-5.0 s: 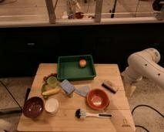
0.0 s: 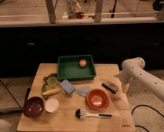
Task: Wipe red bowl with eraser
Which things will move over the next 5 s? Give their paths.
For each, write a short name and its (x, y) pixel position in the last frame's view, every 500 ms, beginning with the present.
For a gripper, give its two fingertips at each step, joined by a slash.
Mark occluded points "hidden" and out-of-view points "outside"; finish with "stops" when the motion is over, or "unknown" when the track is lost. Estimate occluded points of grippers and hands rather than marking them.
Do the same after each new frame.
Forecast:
whiteboard eraser: (110, 87) (110, 87) (110, 87) (110, 87) (110, 87) (110, 87) (111, 86) (111, 86) (112, 86) (113, 86) (113, 85)
robot's right gripper: (124, 93)/(115, 78) (123, 93)/(114, 80) (122, 93)/(115, 79) (119, 93)/(114, 79) (115, 94)/(111, 80) (114, 94)/(110, 80) (111, 90)/(110, 86) (112, 88)/(111, 88) (115, 87)/(115, 86) (117, 87)/(116, 86) (116, 87)/(116, 86)

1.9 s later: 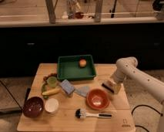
whiteboard eraser: (110, 87) (110, 87) (111, 87) (111, 86) (112, 86) (112, 86) (113, 85) (111, 87) (109, 89) (107, 91) (105, 93)
robot's right gripper: (115, 94)/(111, 80) (114, 94)/(110, 80) (112, 91)/(110, 85) (111, 89)/(111, 88) (115, 88)/(115, 87) (116, 87)/(116, 86) (116, 86)/(116, 85) (114, 87)/(114, 86) (110, 88)/(110, 87) (108, 90)/(107, 89) (106, 92)/(106, 91)

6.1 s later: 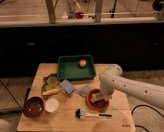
whiteboard eraser: (100, 97) (99, 94) (93, 92) (97, 95) (101, 98) (99, 92) (94, 96) (101, 98) (102, 93) (97, 94) (103, 96)
robot's right gripper: (104, 97)/(103, 96) (103, 93)/(102, 92) (96, 92)/(95, 91) (98, 98)/(97, 98) (106, 97)/(105, 96) (102, 91)/(102, 90) (98, 96)/(97, 95) (106, 97)/(105, 96) (107, 90)/(106, 90) (100, 93)/(100, 92) (106, 96)/(105, 95)

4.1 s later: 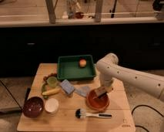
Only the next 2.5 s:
whiteboard eraser: (102, 91) (96, 95) (105, 97) (108, 95) (103, 94) (99, 94)
robot's right gripper: (105, 90)/(104, 89) (100, 94)/(99, 93) (108, 96)/(107, 95) (113, 94)/(112, 93) (104, 93)/(103, 93) (103, 93)/(102, 93)

